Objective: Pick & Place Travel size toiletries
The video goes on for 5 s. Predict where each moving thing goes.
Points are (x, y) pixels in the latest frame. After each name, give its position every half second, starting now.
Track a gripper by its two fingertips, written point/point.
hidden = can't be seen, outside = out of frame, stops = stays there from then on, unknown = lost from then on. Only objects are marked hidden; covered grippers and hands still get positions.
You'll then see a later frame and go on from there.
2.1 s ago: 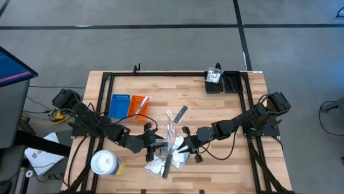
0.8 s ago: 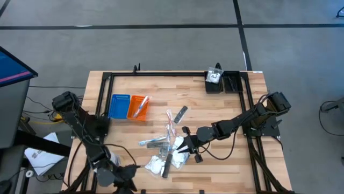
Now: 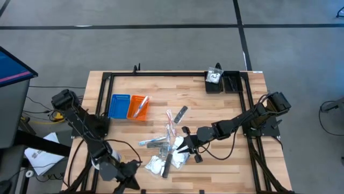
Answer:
clear bag with white contents: (155, 165) (155, 165) (155, 165) (155, 165) (155, 165) (155, 165) (155, 165) (156, 165) (158, 164) (163, 160) (167, 157)
black wrapped comb: (167, 166) (167, 166) (167, 166) (167, 166) (167, 166) (167, 166) (167, 166) (169, 168) (171, 170) stops
robot's left gripper: (139, 190)/(139, 190) (150, 177)/(150, 177) (149, 169)/(149, 169) (150, 173)/(150, 178) (149, 174)/(148, 181) (149, 171)/(148, 177) (150, 170)/(149, 177) (151, 172)/(150, 176) (154, 169)/(154, 169) (157, 157)/(157, 157) (159, 156)/(159, 156)

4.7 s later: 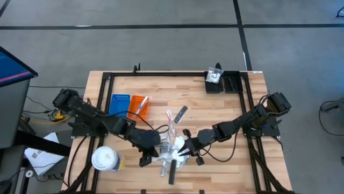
clear bag with white contents: (167, 157) (168, 156) (170, 154) (173, 148) (175, 145) (176, 143) (178, 139) (192, 116) (198, 105) (204, 93) (211, 81)
robot's left gripper: (158, 157)/(158, 157) (160, 156)/(160, 156) (162, 153)/(162, 153) (164, 150)/(164, 150) (170, 146)/(170, 146) (171, 145)/(170, 145) (172, 145)/(172, 146) (167, 134)/(165, 139) (160, 134)/(158, 140) stops
robot's right gripper: (179, 156)/(178, 153) (179, 160)/(178, 157) (175, 154)/(175, 152) (172, 153)/(170, 142) (172, 149)/(171, 138) (172, 146)/(171, 140) (173, 142)/(173, 142) (192, 111)/(192, 111) (215, 81)/(215, 81) (219, 77)/(219, 77) (212, 76)/(212, 76)

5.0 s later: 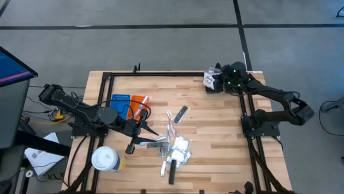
robot's right gripper: (212, 76)/(212, 76) (216, 74)/(216, 74) (216, 76)/(216, 76) (212, 73)/(215, 72) (215, 81)/(216, 81) (215, 89)/(215, 89) (215, 89)/(215, 89) (217, 91)/(217, 91) (214, 83)/(214, 83) (215, 85)/(215, 85) (213, 81)/(213, 81)

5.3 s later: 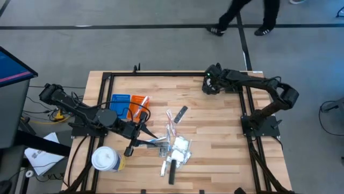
robot's left gripper: (158, 138)/(156, 144) (157, 140)/(155, 145) (157, 140)/(155, 145) (157, 140)/(155, 145) (157, 140)/(155, 146) (157, 140)/(155, 146) (157, 141)/(155, 146) (145, 161)/(141, 164) (147, 159)/(143, 163) (156, 146)/(154, 151) (159, 136)/(157, 141)
robot's right gripper: (213, 82)/(213, 82) (200, 84)/(200, 84) (197, 84)/(197, 84) (204, 86)/(204, 86) (193, 87)/(193, 87) (189, 111)/(189, 111) (192, 140)/(192, 140) (195, 155)/(195, 155) (195, 155)/(195, 155) (191, 151)/(191, 151) (189, 134)/(189, 132)

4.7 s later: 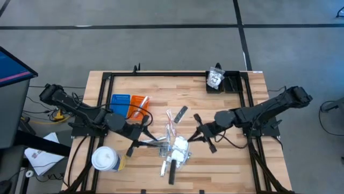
robot's left gripper: (158, 140)/(156, 145) (160, 133)/(159, 138) (174, 129)/(174, 129) (161, 118)/(161, 118) (172, 115)/(172, 116) (178, 116)/(178, 116) (175, 116)/(175, 116) (175, 114)/(175, 114) (178, 111)/(178, 111) (177, 110)/(177, 110) (182, 108)/(182, 108)
robot's right gripper: (188, 141)/(188, 141) (189, 126)/(189, 123) (186, 115)/(187, 111) (186, 117)/(187, 113) (187, 114)/(188, 110) (188, 114)/(189, 111) (189, 115)/(190, 111) (188, 117)/(189, 114) stops

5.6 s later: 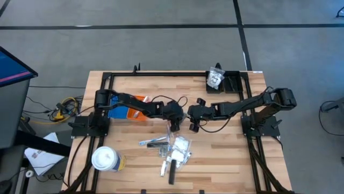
robot's right gripper: (187, 117)/(188, 113) (187, 117)/(188, 113) (187, 122)/(187, 118) (186, 123)/(187, 120) (184, 124)/(184, 121) (183, 127)/(184, 118) (185, 127)/(185, 119) (185, 123)/(186, 118) (184, 124)/(185, 117) (182, 124)/(182, 116) (182, 121)/(182, 113)

